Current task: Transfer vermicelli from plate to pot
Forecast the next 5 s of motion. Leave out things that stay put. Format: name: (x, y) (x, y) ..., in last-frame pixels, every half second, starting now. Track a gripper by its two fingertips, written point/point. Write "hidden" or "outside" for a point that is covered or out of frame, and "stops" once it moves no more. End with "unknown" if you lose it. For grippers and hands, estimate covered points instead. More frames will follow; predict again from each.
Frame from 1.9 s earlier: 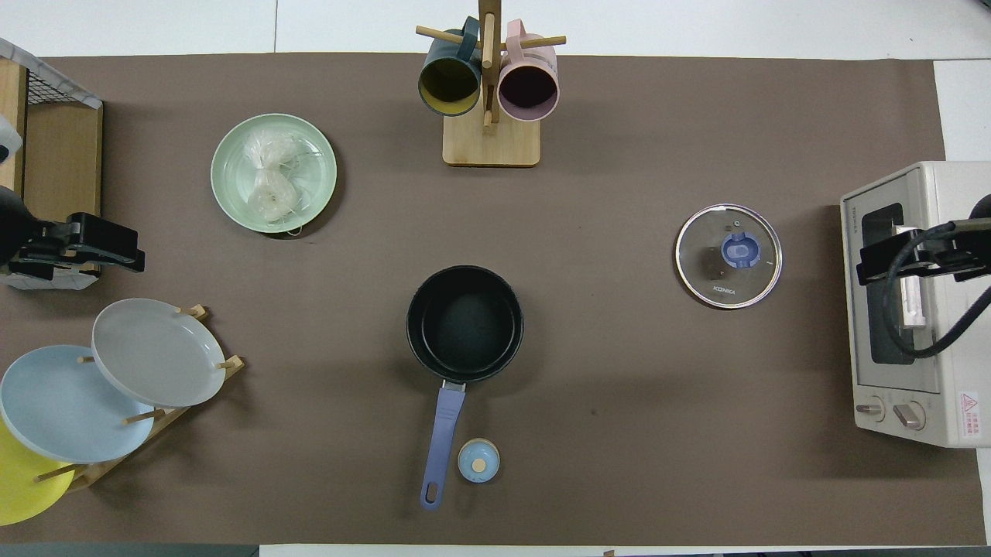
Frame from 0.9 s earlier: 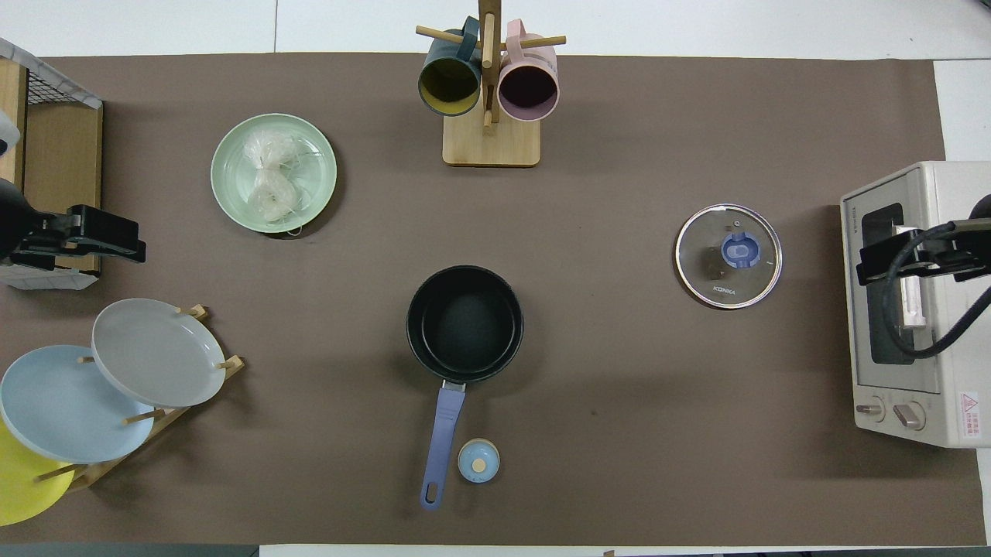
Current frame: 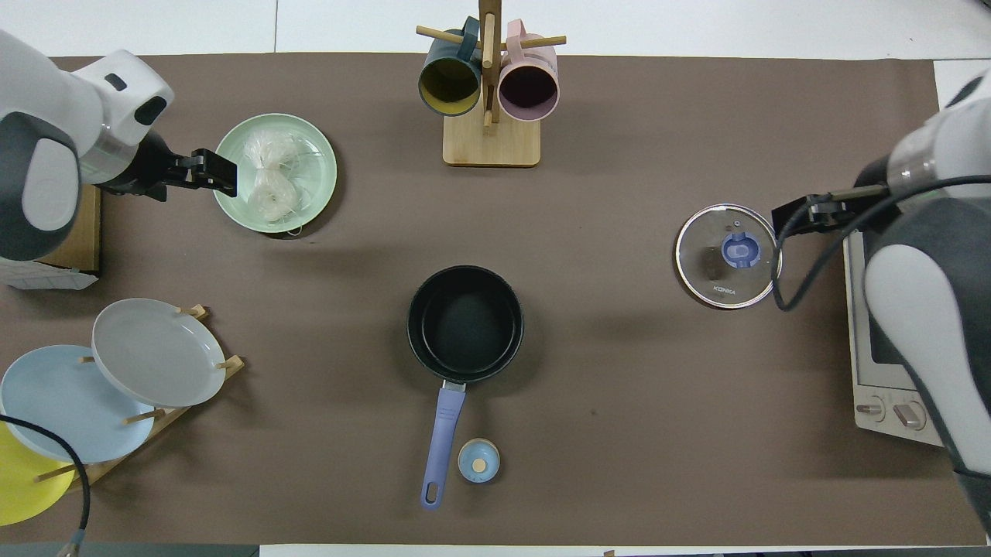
white vermicelli bundle: (274, 175) (274, 175) (274, 175) (274, 175) (271, 176) (273, 205) (406, 296) (470, 340) (473, 334) (467, 330) hidden
glass lid with blue knob: (728, 257) (728, 257) (728, 257) (728, 257) (728, 257) (725, 257) (721, 259) (709, 239) (680, 234) (651, 239) (493, 312)
robot's left gripper: (229, 186)/(163, 191) (273, 177)/(217, 178) (287, 173)/(234, 171) (281, 175)/(254, 173) (271, 173)/(259, 172) (255, 185)/(240, 188) (399, 287)/(384, 291) (473, 345)/(459, 347) (476, 335)/(463, 337) (451, 305)/(409, 310) (280, 252)/(209, 259)
robot's right gripper: (851, 220)/(775, 228) (768, 214)/(709, 222) (770, 217)/(713, 230) (757, 235)/(705, 248) (756, 237)/(704, 250) (751, 240)/(707, 252) (745, 242)/(709, 252) (734, 222)/(696, 234) (700, 215)/(657, 226) (664, 225)/(620, 233) (528, 286)/(482, 288)

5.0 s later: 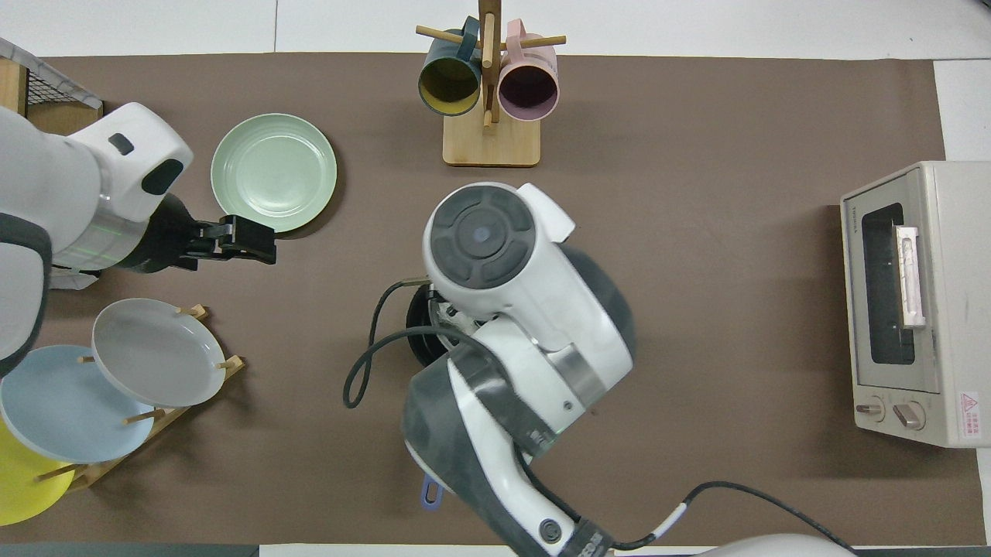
glass lid with blue knob: (485, 316) hidden (463, 323) stops
robot's left gripper: (273, 252)/(201, 259) (175, 260)/(99, 263) (144, 250)/(59, 252) stops
robot's right gripper: (520, 290)/(474, 292) (485, 301)/(442, 303) (485, 304)/(442, 303) (487, 311)/(445, 310) (486, 315)/(444, 312) (484, 318)/(442, 313) (512, 291)/(450, 284) (698, 236)/(623, 233) (880, 256)/(791, 264) (911, 257)/(824, 265) (931, 271)/(844, 278)

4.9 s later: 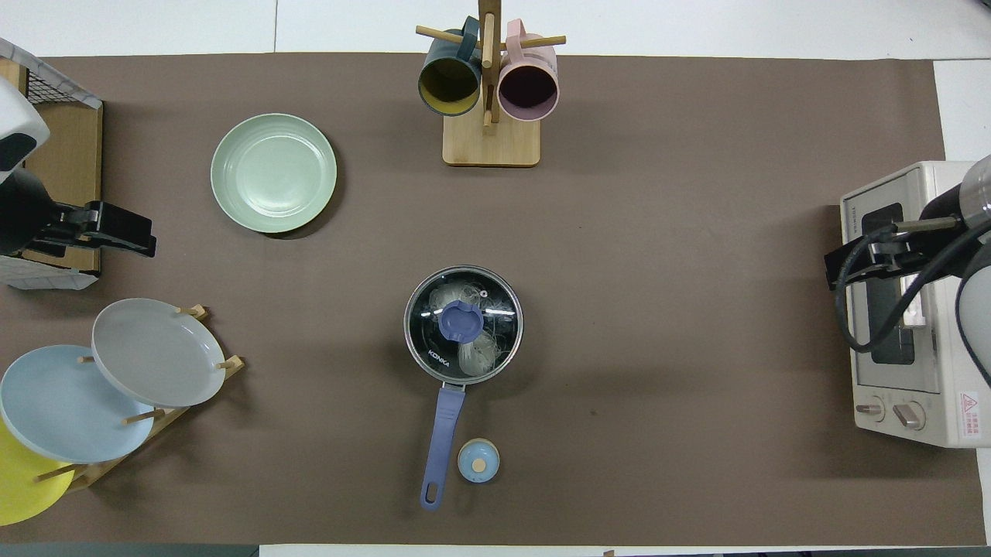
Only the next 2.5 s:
robot's right gripper: (923, 273)/(835, 279) (941, 268)/(854, 274) (934, 267)/(847, 275) (936, 267)/(849, 275) (945, 267)/(857, 273) (949, 263)/(860, 270)

